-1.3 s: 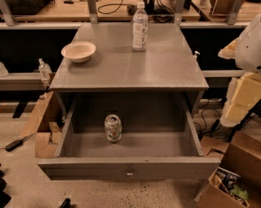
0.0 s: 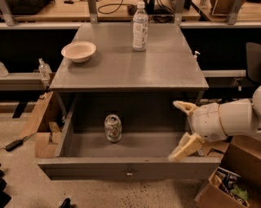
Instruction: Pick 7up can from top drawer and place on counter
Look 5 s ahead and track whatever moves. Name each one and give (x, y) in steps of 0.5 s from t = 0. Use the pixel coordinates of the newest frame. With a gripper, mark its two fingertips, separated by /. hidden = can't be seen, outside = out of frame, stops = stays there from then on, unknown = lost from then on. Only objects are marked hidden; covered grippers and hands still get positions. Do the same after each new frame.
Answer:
7up can: (113, 128) (113, 128) (113, 128) (113, 128) (113, 128) (113, 128) (112, 127) (108, 129) (117, 121) (131, 89) (134, 54)
robot gripper with yellow fingers: (173, 103)/(169, 158) (171, 100)/(166, 156) (156, 97)/(150, 148) (140, 97)/(132, 141) (130, 101)/(122, 141) (120, 105)/(111, 140) (107, 113)/(102, 132) (104, 116)/(98, 134) (111, 106)/(106, 125) (126, 71)/(120, 91) (130, 36)/(122, 54)

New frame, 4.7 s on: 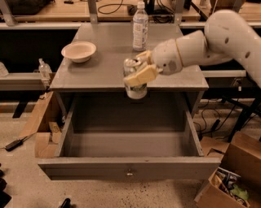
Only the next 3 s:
7up can: (135, 78) (135, 50) (138, 36) (140, 44) (142, 53) (143, 59) (143, 61)
robot gripper with yellow fingers: (131, 60)/(124, 80) (132, 31)/(122, 49) (135, 19)/(125, 33) (138, 28)/(127, 42) (140, 37)/(130, 51) (142, 42)/(131, 59) (143, 40)/(127, 63)

